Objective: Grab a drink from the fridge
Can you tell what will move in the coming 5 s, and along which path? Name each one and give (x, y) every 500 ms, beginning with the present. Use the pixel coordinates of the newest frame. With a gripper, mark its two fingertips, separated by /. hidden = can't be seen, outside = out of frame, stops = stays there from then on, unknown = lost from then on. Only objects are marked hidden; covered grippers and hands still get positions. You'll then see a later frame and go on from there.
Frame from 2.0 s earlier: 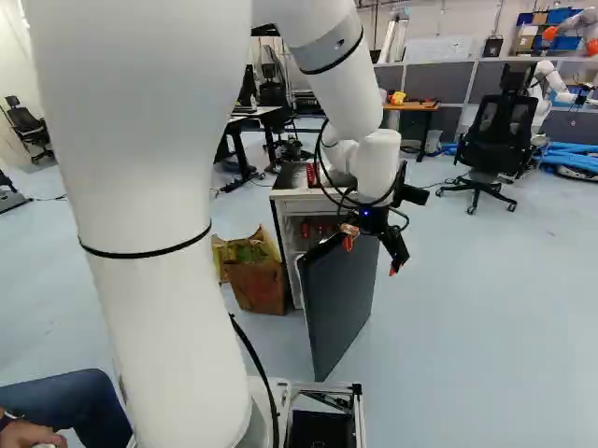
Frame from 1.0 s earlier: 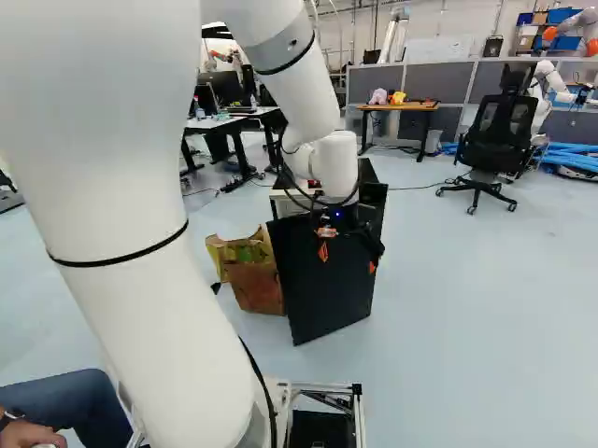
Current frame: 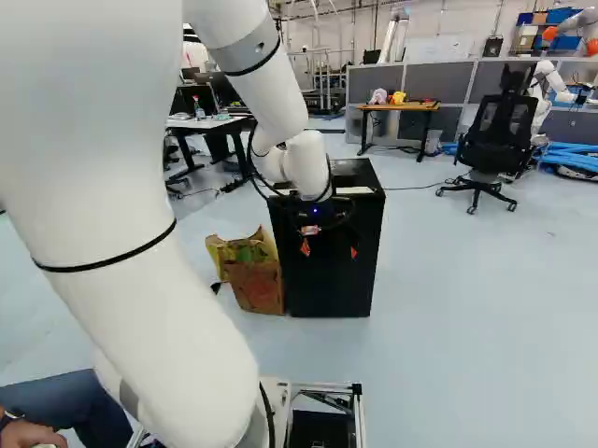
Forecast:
robot gripper: (306, 255)/(353, 258) (299, 250)/(344, 251) (291, 245)/(335, 245) (292, 240)/(334, 242) (293, 236)/(333, 238) (294, 231)/(333, 234) (293, 225)/(332, 228) (292, 219)/(332, 222) (291, 215)/(331, 219) stops

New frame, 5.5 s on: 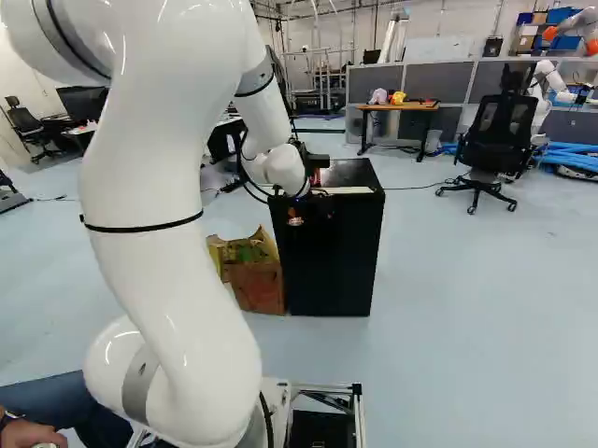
robot gripper: (292, 213)/(330, 217) (289, 216)/(328, 221) (285, 220)/(324, 225) (282, 214)/(321, 217) (286, 200)/(323, 202) (290, 183)/(326, 186) (294, 172)/(328, 174) (299, 171)/(331, 173) (303, 171)/(335, 172) stops

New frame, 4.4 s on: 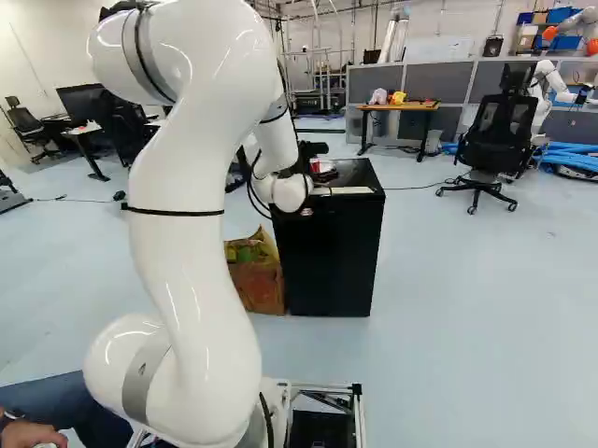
red soda can: (313, 173) (313, 173) (313, 173) (315, 172) (315, 163) (315, 158) (312, 158) (306, 162) (297, 170) (287, 186) (277, 201)
robot gripper: (306, 170)/(337, 172) (306, 169)/(337, 171) (306, 169)/(333, 171) (308, 169)/(323, 170) (308, 161)/(323, 162) (308, 156)/(323, 157) (306, 156)/(321, 157) (300, 160)/(316, 161) (289, 168)/(307, 169) (279, 183)/(298, 184) (268, 198)/(288, 200)

